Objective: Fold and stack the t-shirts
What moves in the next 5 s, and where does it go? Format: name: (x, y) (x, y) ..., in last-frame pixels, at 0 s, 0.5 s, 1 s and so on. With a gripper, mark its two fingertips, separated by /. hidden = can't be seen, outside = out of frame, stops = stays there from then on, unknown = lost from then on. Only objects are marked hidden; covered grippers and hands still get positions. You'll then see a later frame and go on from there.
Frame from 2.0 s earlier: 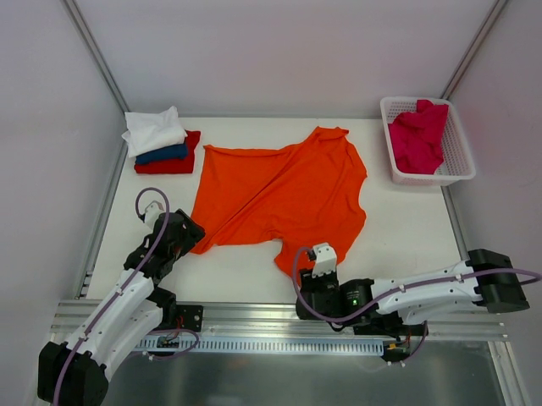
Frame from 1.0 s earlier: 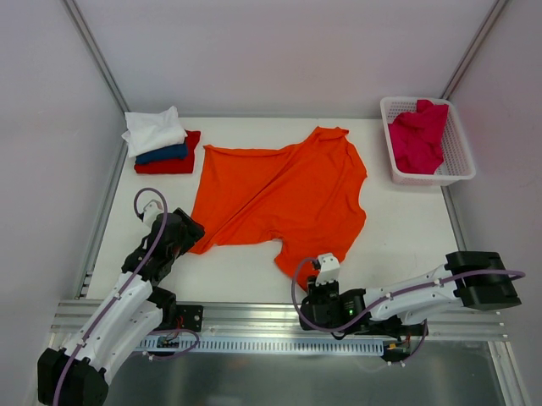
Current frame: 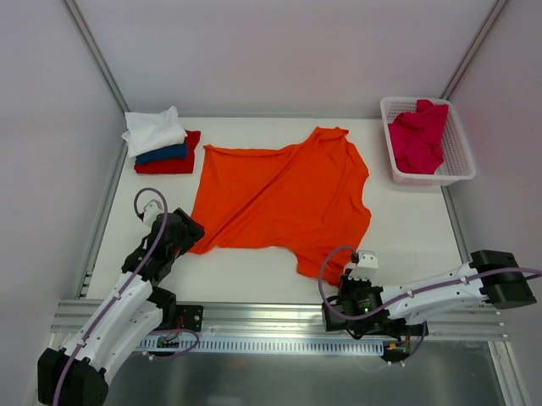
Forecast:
robot's left gripper: (185, 240)/(201, 227) (185, 248)/(200, 235) (182, 251)/(197, 239) (185, 251)/(190, 247) (187, 246)/(187, 246) (184, 228)/(185, 228) (178, 227)/(179, 227) (175, 225)/(175, 224) (175, 222)/(176, 221) (178, 216)/(179, 215) (181, 213)/(181, 213)
robot's right gripper: (342, 283)/(342, 283) (346, 276)/(346, 276) (350, 273)/(350, 273) (351, 271)/(351, 271) (351, 268)/(352, 268) (348, 260)/(348, 260) (350, 251)/(350, 251) (372, 236)/(372, 236) (380, 229)/(380, 229) (375, 222)/(375, 222) (380, 215)/(380, 215)

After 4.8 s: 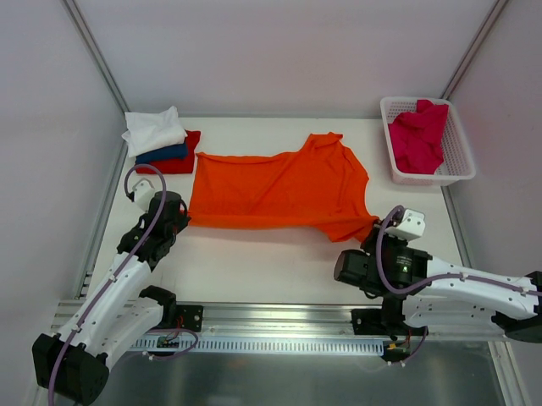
robot's right gripper: (379, 219)/(379, 219) (373, 209)/(373, 209) (381, 197)/(381, 197) (374, 192)/(374, 192) (364, 194)/(364, 194) (375, 185)/(375, 185) (371, 184)/(371, 184) (367, 180)/(367, 180) (380, 182)/(380, 182) (380, 189)/(382, 190) (389, 178)/(396, 187)

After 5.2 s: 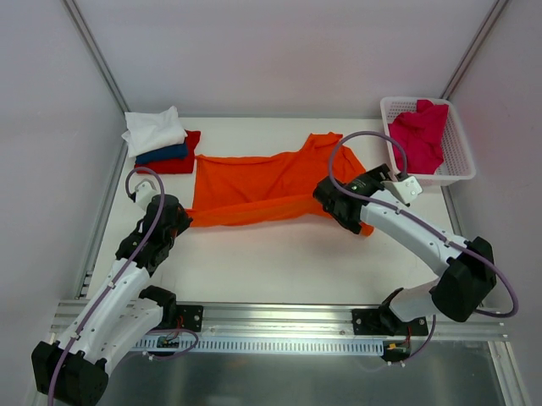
robot's left gripper: (183, 214)/(184, 213) (183, 215)/(184, 214) (183, 215)/(183, 214) (183, 216)/(183, 215) (182, 217)/(185, 215) (177, 223)/(199, 205) (167, 192)/(196, 183) (160, 179)/(190, 178) (170, 203)/(198, 205) (170, 197)/(198, 200) (170, 197)/(198, 200)
robot's right gripper: (383, 171)/(395, 189) (323, 155)/(348, 175) (320, 168)/(346, 172) (368, 164)/(391, 172) (396, 162)/(417, 178) (399, 160)/(415, 187) (373, 154)/(392, 179) (358, 156)/(379, 178) (349, 156)/(372, 177) (338, 159)/(363, 179) (337, 161)/(362, 179)

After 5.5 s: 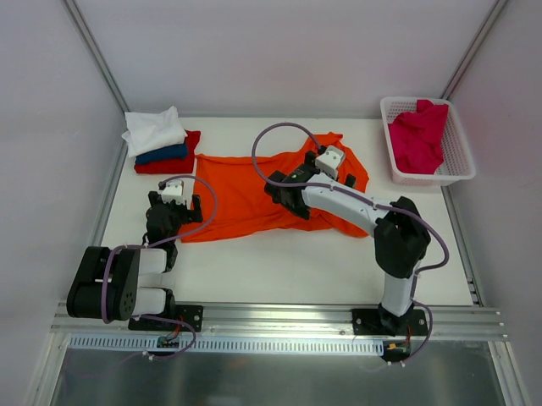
robot's right gripper: (329, 165)/(356, 180) (298, 157)/(326, 170) (259, 174)/(285, 160) (299, 152)/(322, 132) (268, 170)/(287, 155) (317, 145)/(341, 138) (349, 143)/(372, 147) (355, 153)/(379, 157) (339, 153)/(365, 153) (301, 159)/(330, 150) (295, 165)/(326, 155)

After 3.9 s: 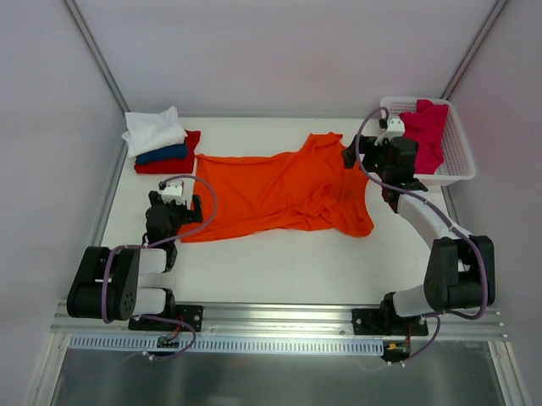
robot's right gripper: (343, 152)/(369, 152) (306, 157)/(333, 150) (290, 166)/(321, 154) (327, 162)/(356, 164) (340, 172)/(369, 184) (336, 178)/(366, 193) (335, 175)/(364, 190) (374, 163)/(399, 185) (394, 163)/(415, 187) (414, 166)/(430, 192) (409, 168)/(426, 193)

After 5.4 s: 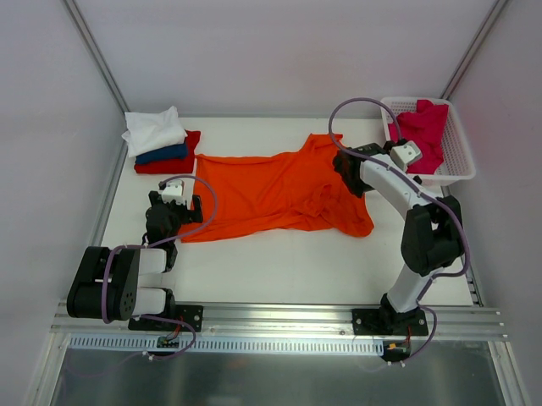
robot's right gripper: (405, 165)/(423, 189) (392, 161)/(411, 183) (381, 147)/(399, 175) (367, 150)/(389, 175) (326, 157)/(353, 171) (260, 167)/(284, 152) (300, 170)/(322, 155) (338, 164)/(363, 161) (357, 174)/(379, 181) (342, 177)/(355, 184) (330, 186)/(344, 190)

